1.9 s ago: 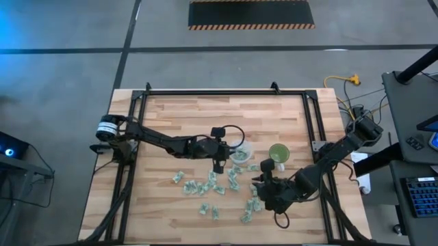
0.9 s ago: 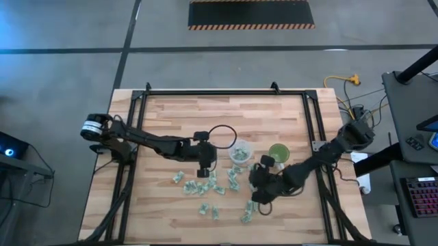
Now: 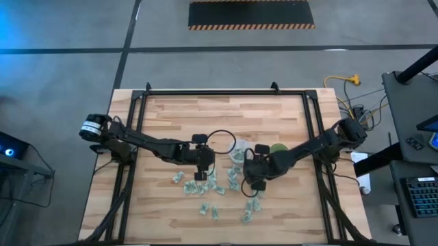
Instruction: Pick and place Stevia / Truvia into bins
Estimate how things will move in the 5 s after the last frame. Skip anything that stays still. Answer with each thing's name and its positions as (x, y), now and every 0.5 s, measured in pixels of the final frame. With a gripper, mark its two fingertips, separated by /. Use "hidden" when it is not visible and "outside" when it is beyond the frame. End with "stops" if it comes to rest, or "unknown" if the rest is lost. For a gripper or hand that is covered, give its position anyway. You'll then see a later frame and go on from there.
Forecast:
robot's left gripper: (213, 153)/(213, 160) (213, 153)/(213, 160) (213, 153)/(213, 160) (213, 153)/(213, 160) (213, 153)/(213, 160) (213, 153)/(213, 160) (212, 153)/(212, 160) (211, 156)/(211, 163) (214, 169)/(212, 175) (214, 168)/(213, 174) (214, 173)/(214, 174)
robot's right gripper: (252, 169)/(253, 164) (252, 170)/(253, 164) (253, 171)/(253, 165) (253, 171)/(253, 166) (251, 168)/(251, 168) (253, 170)/(253, 170) (243, 149)/(243, 149) (243, 152)/(243, 148) (246, 173)/(245, 167) (251, 185)/(249, 180) (256, 192)/(255, 188)

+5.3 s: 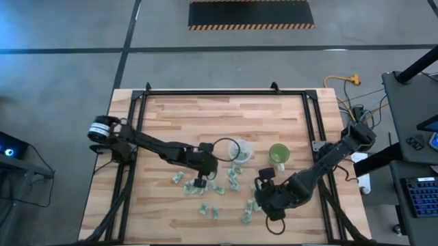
green sweetener packet: (212, 176) (226, 161) (238, 151) stops
green sweetener packet: (259, 193) (259, 193) (259, 193) hidden hidden hidden hidden hidden (239, 151) stops
robot's left gripper: (216, 168)/(216, 168) (233, 151)/(233, 151) (236, 145)/(236, 150) (229, 145)/(230, 153) (222, 151)/(222, 159) (207, 160)/(207, 167) (193, 167)/(193, 175) (190, 175)/(190, 183) (187, 181)/(187, 189) (176, 175)/(177, 183) (176, 178)/(176, 182)
robot's right gripper: (261, 195)/(260, 192) (263, 194)/(262, 191) (262, 194)/(262, 192) (260, 194)/(260, 191) (261, 195)/(261, 192) (262, 195)/(262, 195) (250, 188)/(250, 188) (241, 155)/(241, 155) (240, 150)/(240, 147) (243, 161)/(242, 155) (251, 172)/(250, 167)

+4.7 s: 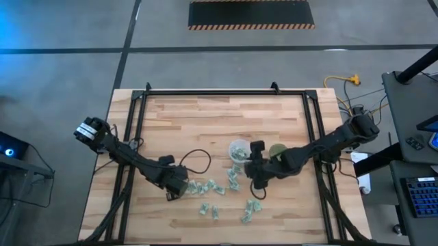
robot's left gripper: (177, 176)/(178, 183) (177, 181)/(177, 181) (203, 166)/(203, 166) (231, 147)/(231, 147) (233, 148)/(233, 148) (237, 149)/(237, 149) (236, 145)/(235, 152) (220, 154)/(220, 161) (217, 160)/(216, 167) stops
robot's right gripper: (246, 165)/(246, 160) (253, 176)/(253, 172) (259, 186)/(258, 182) (259, 187)/(258, 183) (258, 186)/(258, 183) (258, 187)/(257, 184) (260, 190)/(260, 187) (260, 190)/(260, 186) (259, 190)/(258, 183) (259, 189)/(259, 184) (259, 188)/(259, 188)

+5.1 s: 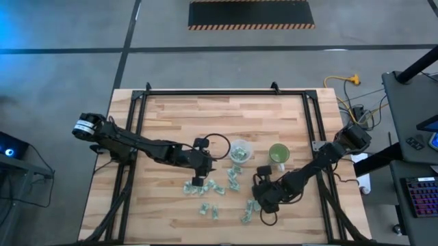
green sweetener packet: (209, 184) (209, 184) (209, 184) (209, 184) (209, 184) (209, 184) (209, 184) (209, 185) (211, 179) (223, 161) (237, 146)
robot's left gripper: (216, 160)/(216, 167) (215, 161)/(214, 167) (212, 161)/(211, 168) (212, 161)/(211, 168) (212, 166)/(211, 173) (210, 183)/(209, 190) (210, 186)/(209, 192) (207, 187)/(207, 188) (211, 182)/(211, 182) (224, 161)/(224, 161) (235, 146)/(235, 146)
robot's right gripper: (257, 189)/(257, 189) (247, 157)/(247, 157) (247, 147)/(247, 147) (246, 149)/(247, 146) (245, 153)/(246, 148) (247, 166)/(247, 161) stops

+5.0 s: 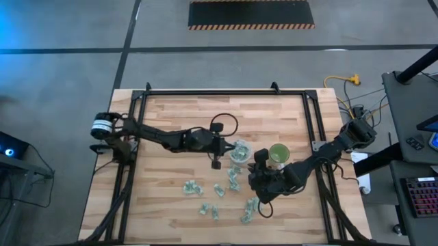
green sweetener packet: (257, 204) (257, 204) (257, 204) (257, 204) (257, 204) (257, 204) (257, 203) (257, 200) (251, 183) (242, 153) (240, 147)
robot's left gripper: (235, 146)/(235, 146) (241, 148)/(241, 148) (240, 143)/(240, 150) (226, 153)/(225, 161) (219, 166)/(218, 173) stops
robot's right gripper: (249, 167)/(248, 164) (249, 167)/(249, 165) (249, 167)/(249, 165) (254, 193)/(254, 190) (256, 205)/(255, 202) (256, 203)/(256, 199) (257, 202)/(257, 198) (257, 200)/(257, 200) (245, 170)/(245, 170) (242, 146)/(242, 146) (242, 146)/(243, 141)

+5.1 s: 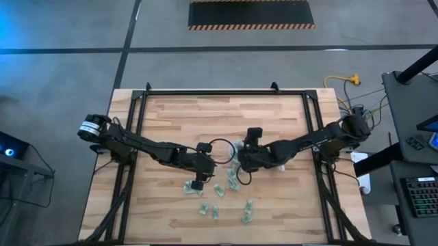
green sweetener packet: (219, 190) (219, 190) (219, 190) (219, 190) (221, 181) (233, 152) (240, 147) stops
robot's left gripper: (217, 166)/(215, 174) (218, 179)/(215, 186) (219, 183)/(216, 190) (218, 186)/(217, 189) (220, 177)/(220, 177) (231, 145)/(231, 145) (238, 145)/(238, 145) (237, 142)/(237, 148) (216, 153)/(215, 161) (206, 169)/(205, 178) (206, 170)/(206, 179)
robot's right gripper: (243, 147)/(243, 141) (250, 161)/(250, 154) (253, 173)/(253, 167) (253, 173)/(253, 168) (255, 172)/(254, 167) (255, 172)/(254, 168) (255, 172)/(255, 168) (255, 171)/(255, 168) (255, 171)/(255, 168) (254, 196)/(253, 192) (252, 208)/(250, 204)

